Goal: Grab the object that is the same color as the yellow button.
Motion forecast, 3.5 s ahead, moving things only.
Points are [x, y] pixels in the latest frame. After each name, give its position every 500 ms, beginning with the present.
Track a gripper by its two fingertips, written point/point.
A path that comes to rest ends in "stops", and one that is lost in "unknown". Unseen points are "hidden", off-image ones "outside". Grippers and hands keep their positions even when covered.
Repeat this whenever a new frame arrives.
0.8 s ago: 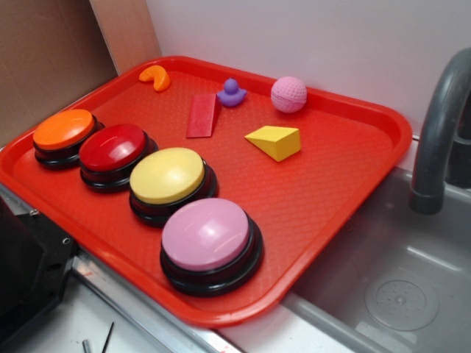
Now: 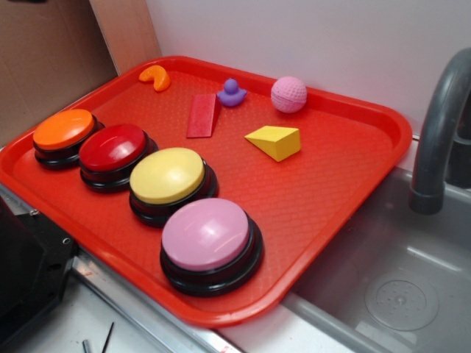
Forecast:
robot's right gripper: outside/[45, 1] [62, 25]/[132, 18] [152, 64]/[219, 39] [218, 100]/[275, 74] [247, 133]/[296, 107] [258, 167]/[303, 142] [270, 169]/[302, 148] [257, 160]/[295, 143]

